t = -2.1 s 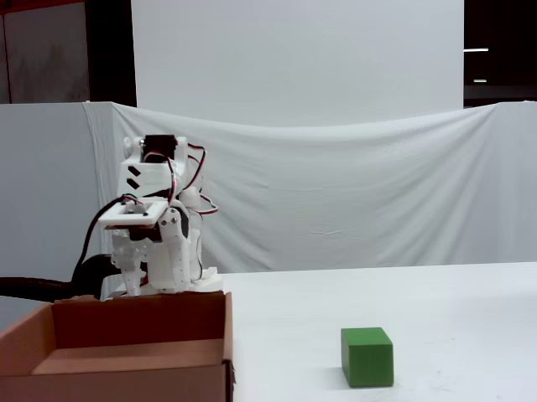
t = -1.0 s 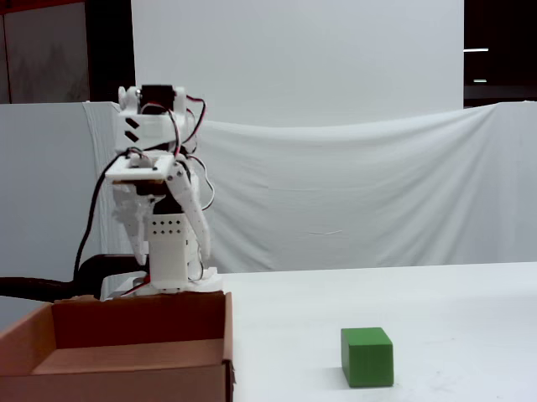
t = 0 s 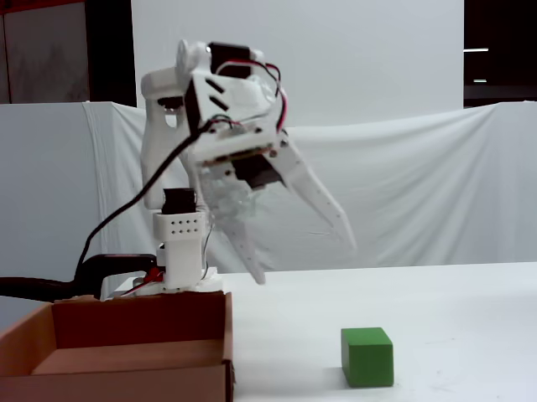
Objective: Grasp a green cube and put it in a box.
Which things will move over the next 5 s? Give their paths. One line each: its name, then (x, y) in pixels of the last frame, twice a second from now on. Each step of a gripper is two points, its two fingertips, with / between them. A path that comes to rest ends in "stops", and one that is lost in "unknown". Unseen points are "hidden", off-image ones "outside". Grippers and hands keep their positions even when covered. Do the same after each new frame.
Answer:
green cube: (368, 357) (368, 357) (368, 357) (368, 356) (361, 345) (311, 305) (197, 255) (146, 306) (136, 332) (128, 353) (128, 353)
white robot gripper: (261, 283)/(353, 253) (330, 327)/(418, 296) (332, 363)/(411, 342) (342, 370)/(403, 358) (339, 362)/(388, 353) (287, 321)/(339, 315) (174, 271)/(226, 269) (122, 314)/(174, 314) (111, 307)/(170, 304) (106, 297)/(166, 295) (128, 289)/(168, 292)

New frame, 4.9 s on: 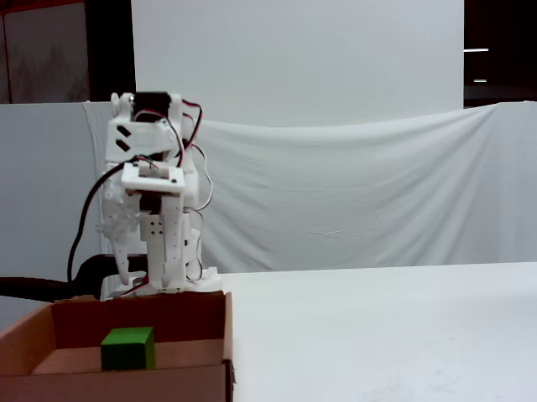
white robot gripper: (126, 284)/(167, 287) (134, 311)/(170, 312) (137, 311)/(175, 309) (138, 312)/(179, 307) stops

